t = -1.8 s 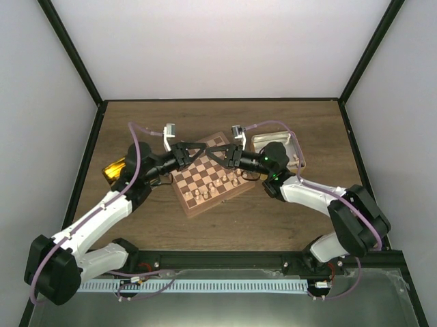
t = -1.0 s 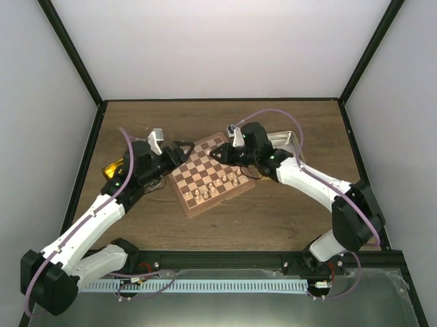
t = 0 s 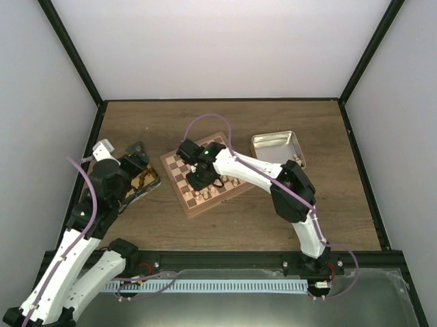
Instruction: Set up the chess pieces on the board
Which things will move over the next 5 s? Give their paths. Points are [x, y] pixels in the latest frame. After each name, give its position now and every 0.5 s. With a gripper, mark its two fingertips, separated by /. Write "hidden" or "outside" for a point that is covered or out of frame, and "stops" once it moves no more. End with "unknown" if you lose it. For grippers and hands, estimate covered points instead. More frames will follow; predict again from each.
white chess piece: [296, 163] [296, 163] [296, 163] [296, 163] [296, 163] [296, 163] [296, 163] [296, 163] [296, 163] hidden [222, 144]
robot's left gripper: [127, 155]/[142, 142] [125, 157]/[140, 144] [127, 157]/[142, 144] [129, 158]/[144, 145] [131, 159]/[147, 147] [138, 156]/[154, 145] [139, 156]/[156, 145] [140, 155]/[156, 145] [140, 155]/[156, 145] [142, 155]/[158, 145] [179, 147]/[191, 145]
robot's right gripper: [199, 184]/[202, 183] [203, 189]/[205, 188] [201, 189]/[205, 186] [198, 187]/[205, 183] [210, 158]/[221, 155] [286, 151]/[297, 155] [293, 158]/[299, 160] [291, 155]/[298, 156] [285, 153]/[291, 154] [283, 155]/[287, 155] [249, 130]/[252, 129]

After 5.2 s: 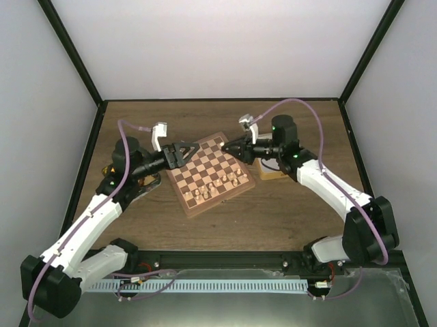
white chess piece: [222, 144] hidden hidden hidden [203, 162] hidden hidden hidden hidden hidden hidden
robot's left gripper: [190, 147]/[199, 146] [200, 151]/[205, 149] [204, 155]/[207, 153] [204, 155]/[205, 155] [192, 160]/[194, 160] [185, 187]/[188, 187] [186, 194]/[189, 194] [188, 196]/[191, 196] stops
robot's right gripper: [223, 148]/[224, 146] [207, 158]/[208, 155] [204, 161]/[204, 159] [203, 161]/[204, 158] [205, 160]/[211, 151] [221, 145]/[231, 141] [225, 143]/[235, 141] stops

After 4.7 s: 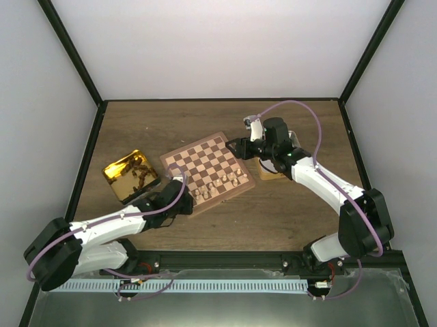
yellow tin with silver interior: [279, 155] [279, 155] [279, 155] [279, 155] [279, 155] [275, 159] [280, 178] stops
robot's left gripper: [189, 198]/[192, 199] [189, 199]/[194, 199] [181, 193]/[190, 193] [172, 170]/[185, 170] stops
robot's right gripper: [226, 144]/[237, 142] [227, 144]/[237, 142] [243, 141]/[256, 142] [270, 150]/[285, 154] [267, 165]/[281, 167] [259, 172]/[270, 173] [272, 190]/[287, 192] [289, 181]/[301, 186] [289, 178]/[296, 183] [289, 175]/[295, 180] [289, 174]/[292, 176]

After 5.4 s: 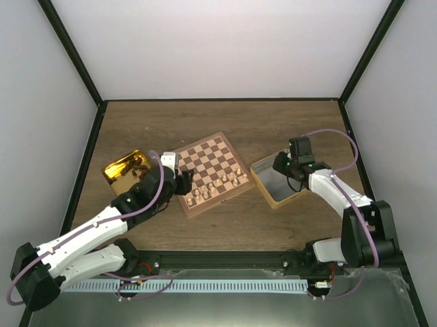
white chess piece: hidden hidden hidden [259, 158] [253, 155] [249, 153] [248, 153] [245, 153] [240, 152] [208, 149] [188, 150]
white chess piece: hidden hidden hidden hidden hidden [247, 160] hidden hidden hidden [240, 181] [232, 197]
robot's left gripper: [179, 170]/[193, 171] [191, 170]/[205, 171] [211, 164]/[228, 161] [232, 157]/[242, 150] [233, 153]/[243, 164] [247, 154]/[252, 168] [248, 155]/[253, 168] [248, 151]/[252, 160] [246, 154]/[247, 156] [211, 151]/[213, 152] [192, 150]/[194, 151]
robot's right gripper: [276, 162]/[279, 164] [270, 164]/[273, 165] [263, 170]/[265, 171] [256, 163]/[258, 164] [253, 159]/[254, 159] [249, 162]/[250, 162] [248, 162]/[249, 162] [246, 162]/[247, 163] [245, 163]/[246, 163] [241, 177]/[243, 180] [230, 196]/[232, 199]

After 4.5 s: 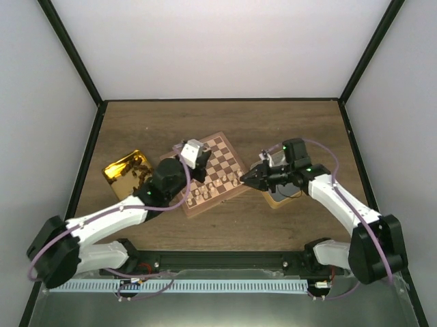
white chess piece: [206, 149] [187, 151] [184, 152] [184, 152] [184, 152] [184, 152] [181, 153] stops
white chess piece: [240, 181] [232, 198] [229, 194] [228, 192] [227, 189] [227, 186] hidden hidden hidden hidden hidden
robot's left gripper: [208, 150]/[211, 151] [191, 151]/[193, 152] [188, 152]/[191, 153] [188, 152]/[190, 153] [188, 152]/[190, 153] [188, 152]/[190, 153] [187, 153]/[189, 154] [183, 154]/[185, 154] stops
robot's right gripper: [240, 180]/[242, 182] [230, 196]/[232, 199] [227, 193]/[229, 196] [225, 189]/[228, 193] [225, 187]/[230, 193] [224, 181]/[231, 190] [218, 175]/[229, 180] [224, 182]/[234, 182] [223, 183]/[231, 183] [222, 184]/[225, 184] [217, 185]/[223, 185]

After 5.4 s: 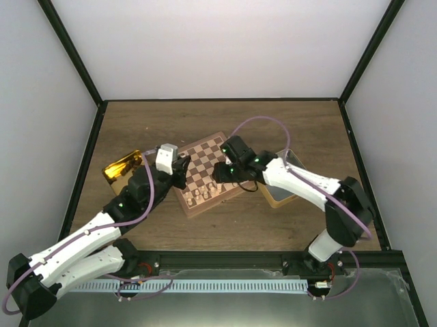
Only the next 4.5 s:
white chess piece: [183, 155] hidden hidden hidden hidden [216, 159] [216, 146] [221, 138] [214, 141] [214, 142]
robot's left gripper: [187, 156]/[190, 157] [207, 165]/[208, 167] [215, 165]/[216, 167] [213, 170]/[215, 172] [212, 169]/[213, 172] [202, 155]/[217, 172] [188, 144]/[202, 146] [208, 133]/[205, 129] [213, 137]/[209, 135] [212, 137]/[211, 137]
robot's right gripper: [213, 176]/[225, 175] [208, 158]/[217, 154] [208, 163]/[214, 159] [208, 167]/[210, 166] [207, 168]/[210, 168] [211, 164]/[214, 164] [221, 143]/[222, 143] [230, 136]/[231, 135] [221, 140]/[221, 138] [220, 140]/[220, 138]

